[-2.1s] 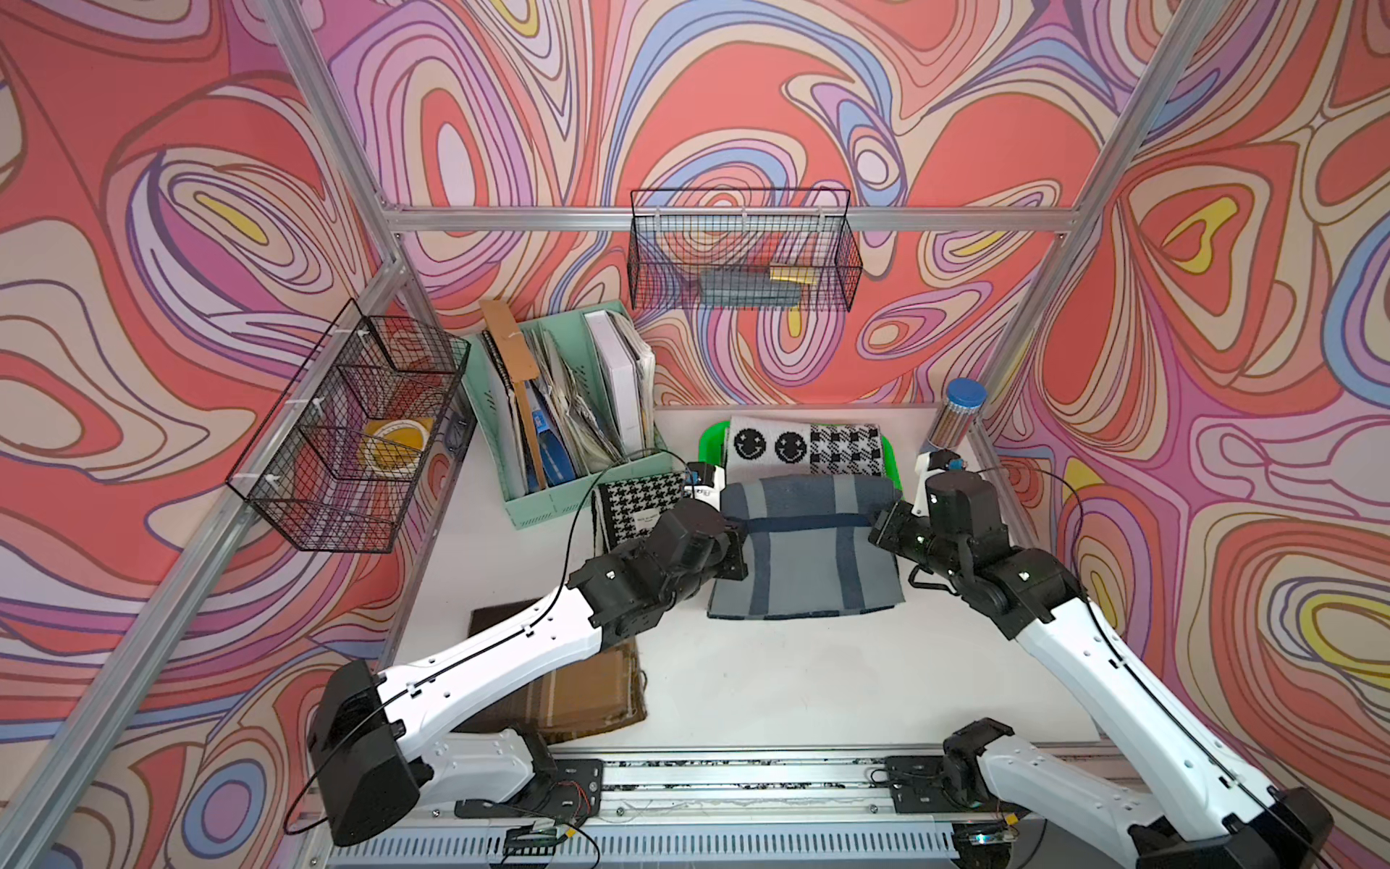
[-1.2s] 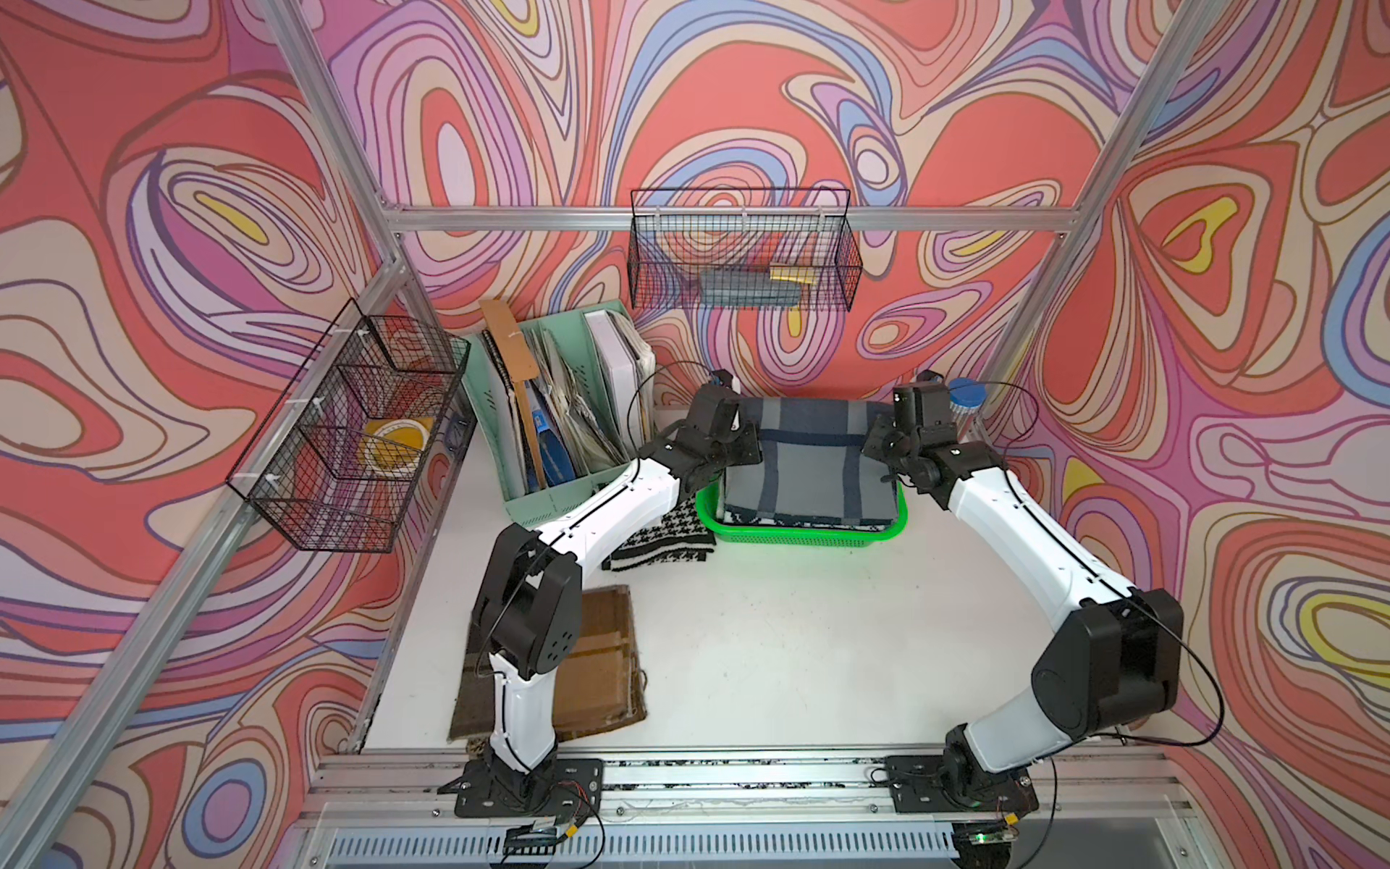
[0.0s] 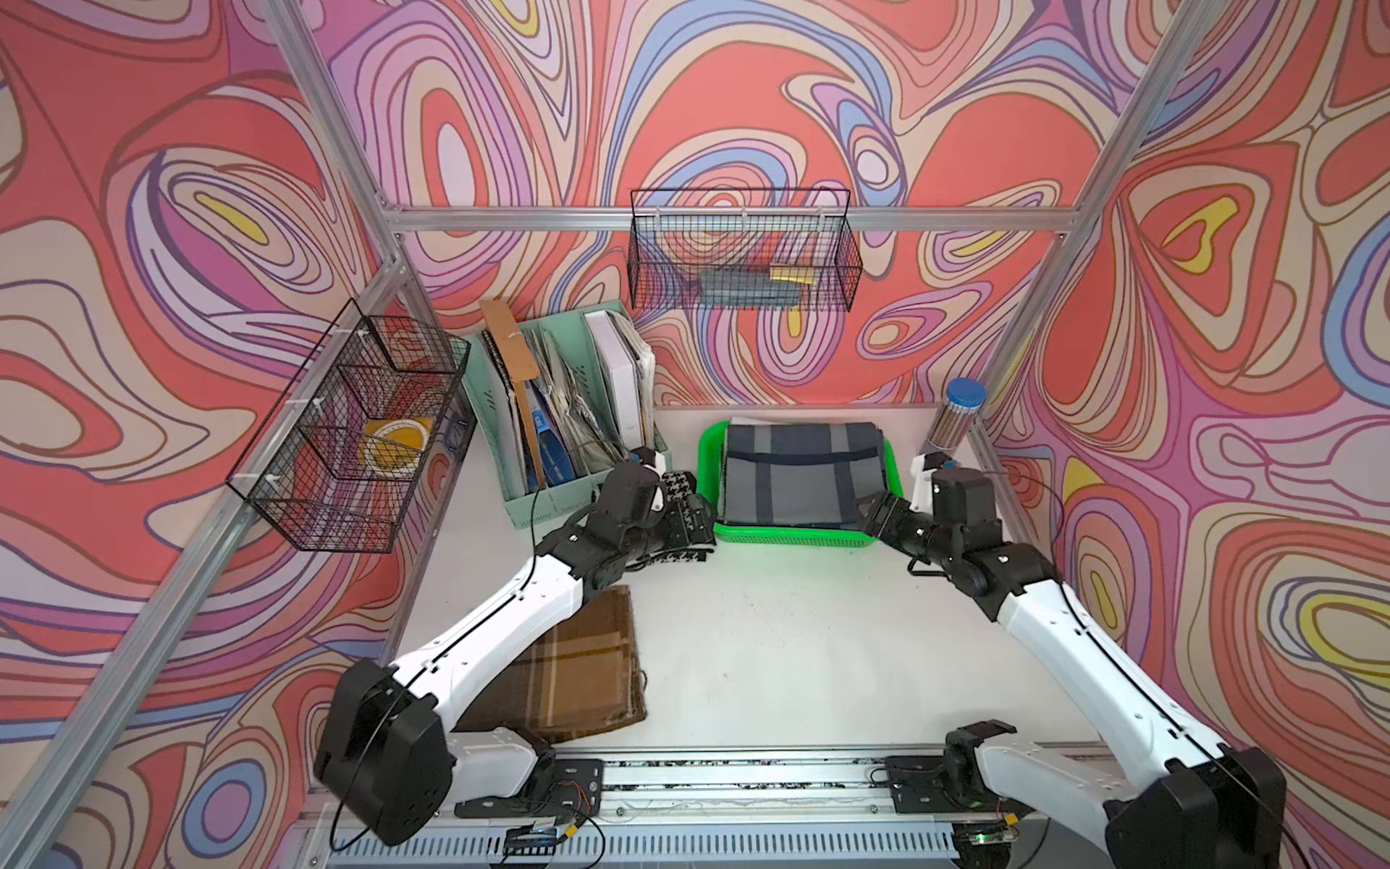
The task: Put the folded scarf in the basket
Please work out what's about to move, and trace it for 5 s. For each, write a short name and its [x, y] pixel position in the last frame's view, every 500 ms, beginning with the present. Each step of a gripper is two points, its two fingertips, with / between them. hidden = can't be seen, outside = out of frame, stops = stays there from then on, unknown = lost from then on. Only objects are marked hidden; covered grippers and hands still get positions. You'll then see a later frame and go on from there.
brown plaid scarf: [552, 665] [552, 665] [552, 665] [552, 665] [630, 663] [762, 634] [762, 634] [762, 634] [763, 634] [771, 629] [790, 580]
robot's left gripper: [667, 521]/[715, 511] [585, 599]/[635, 576] [564, 607]/[613, 578] [562, 614]/[609, 584] [581, 612]/[625, 583] [624, 604]/[667, 580] [668, 604]/[713, 592] [678, 617]/[725, 609] [679, 625]/[723, 621] [713, 626]/[716, 626] [730, 584]/[732, 584]
robot's right gripper: [853, 505]/[881, 520] [726, 606]/[753, 610] [641, 629]/[669, 630] [610, 637]/[629, 638] [694, 643]/[696, 643] [811, 611]/[851, 625] [807, 607]/[847, 625] [811, 615]/[845, 630] [815, 620]/[844, 633] [827, 616]/[829, 617] [853, 569]/[855, 570]

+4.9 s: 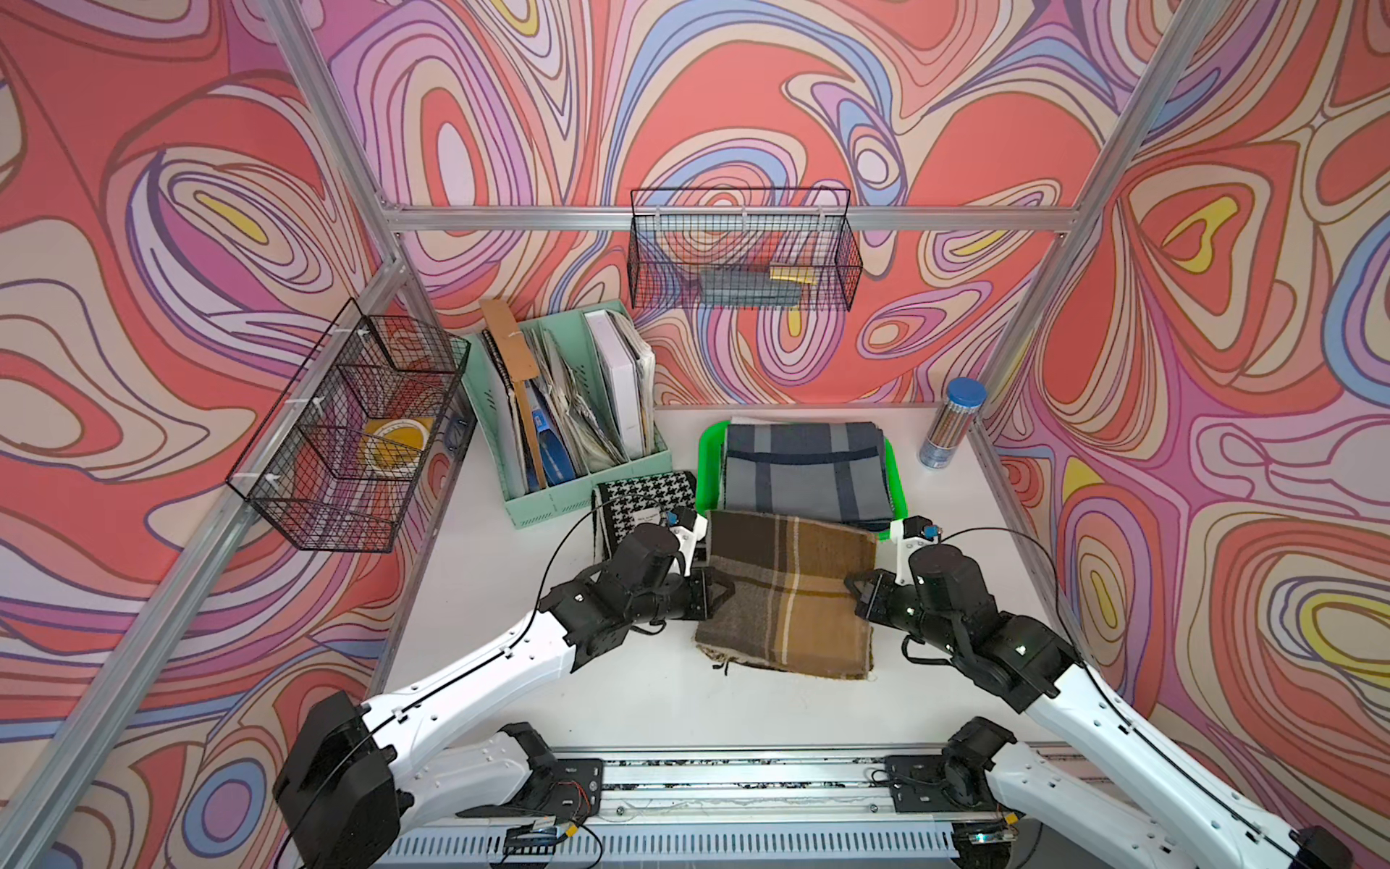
brown plaid scarf: [788, 593] [803, 495] [811, 455] stops
black and white houndstooth scarf: [654, 517] [654, 517] [654, 517] [654, 517] [654, 517] [654, 517] [654, 517] [654, 517] [644, 542] [629, 579] [625, 592]
robot's left gripper: [730, 589]/[732, 589] [748, 492]/[751, 492] [760, 444]/[763, 443] [760, 457]/[762, 456] [717, 480]/[758, 474] [606, 583]/[657, 570] [576, 592]/[625, 567] [591, 564]/[630, 540] [615, 554]/[616, 553] [592, 614]/[595, 612] [553, 637]/[599, 603]
robot's right gripper: [850, 580]/[852, 581] [862, 481]/[865, 482] [877, 430]/[879, 431] [872, 445]/[874, 446] [882, 422]/[911, 435] [884, 524]/[909, 539] [876, 578]/[899, 594] [870, 591]/[895, 607] [869, 592]/[892, 606] [852, 588]/[873, 602] [733, 582]/[758, 584]

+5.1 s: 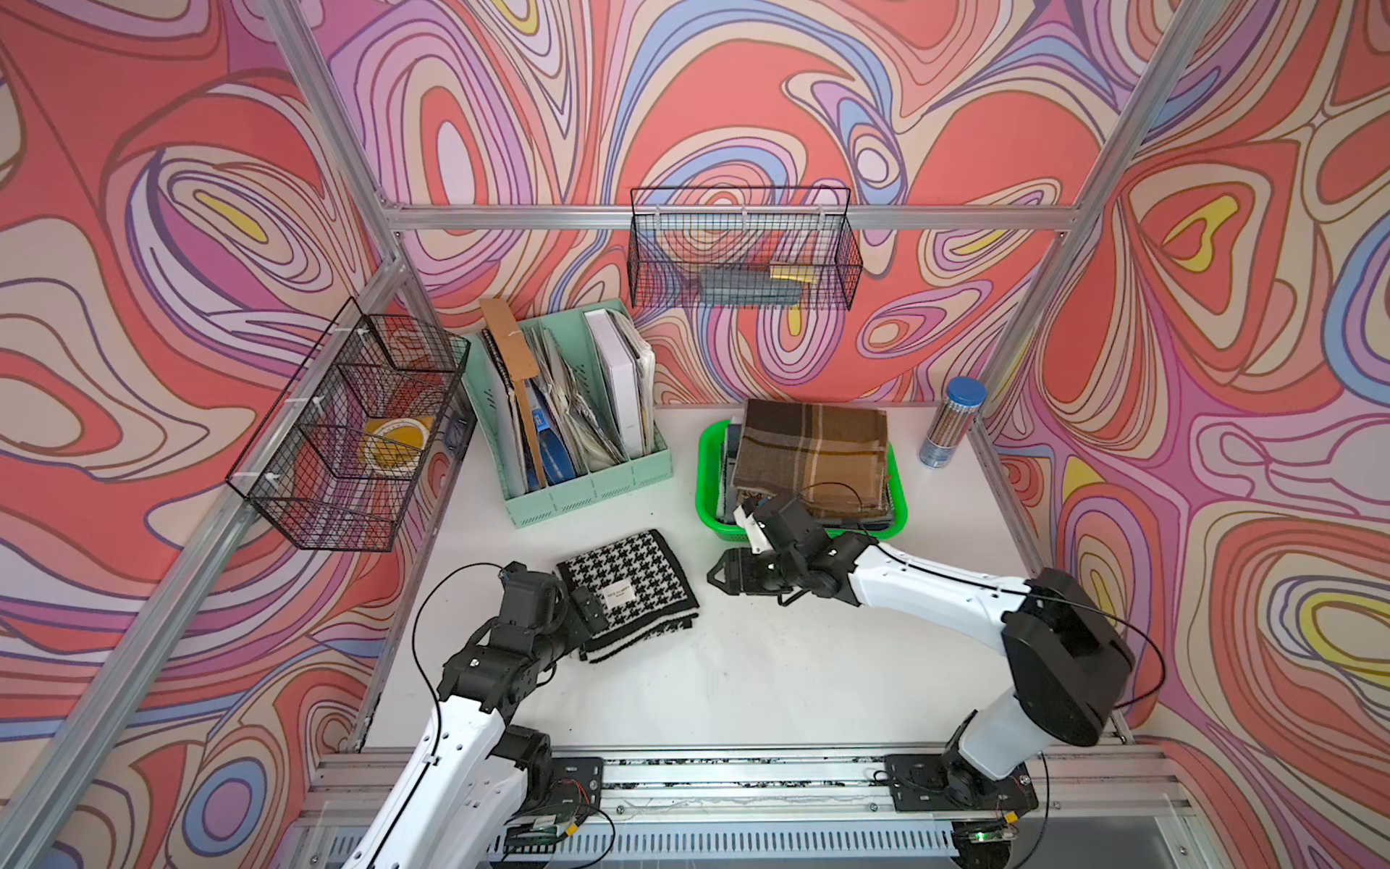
black and white houndstooth scarf: [625, 593] [625, 593] [647, 611] [723, 637] [741, 641] [741, 641] [743, 639] [747, 628] [780, 567] [801, 498] [816, 454]
robot's left gripper: [550, 638]/[597, 605] [545, 629]/[592, 596] [556, 627]/[594, 602] [634, 618]/[671, 606] [661, 618]/[698, 609] [676, 630]/[707, 625] [700, 621]/[705, 620] [709, 610]/[711, 610] [737, 543]/[739, 543] [768, 471]/[771, 470] [784, 418]/[786, 418]
robot's right gripper: [711, 579]/[736, 580] [663, 596]/[691, 594] [666, 615]/[667, 615] [770, 650]/[772, 650] [774, 647]/[810, 649] [774, 614]/[808, 627] [764, 620]/[795, 632] [777, 608]/[778, 609] [819, 553]/[822, 554] [837, 484]/[840, 485] [851, 432]/[854, 433]

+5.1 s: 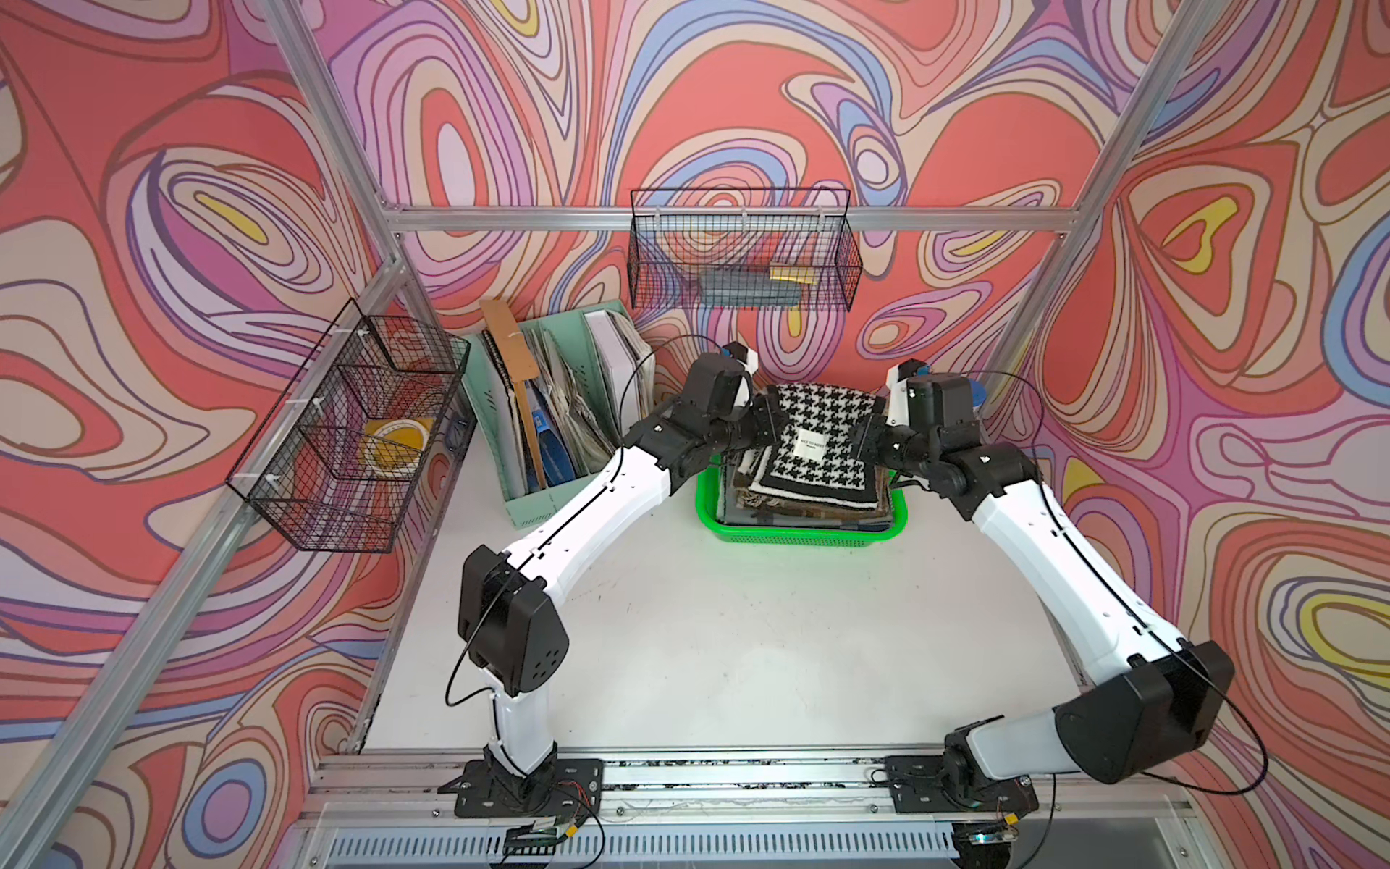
robot's left gripper: [785, 419]/[787, 418] [776, 430]/[778, 429] [754, 435]/[792, 423] [699, 443]/[751, 436] [601, 517]/[658, 510] [536, 552]/[596, 540] [518, 541]/[575, 530] [522, 538]/[576, 530] stops
robot's right gripper: [854, 432]/[857, 433] [853, 438]/[855, 439] [843, 429]/[871, 439] [922, 430]/[960, 445] [938, 472]/[994, 500] [902, 505]/[957, 521] [902, 512]/[959, 525] [900, 515]/[955, 528] [895, 508]/[950, 520] [882, 493]/[935, 500] [878, 491]/[930, 495]

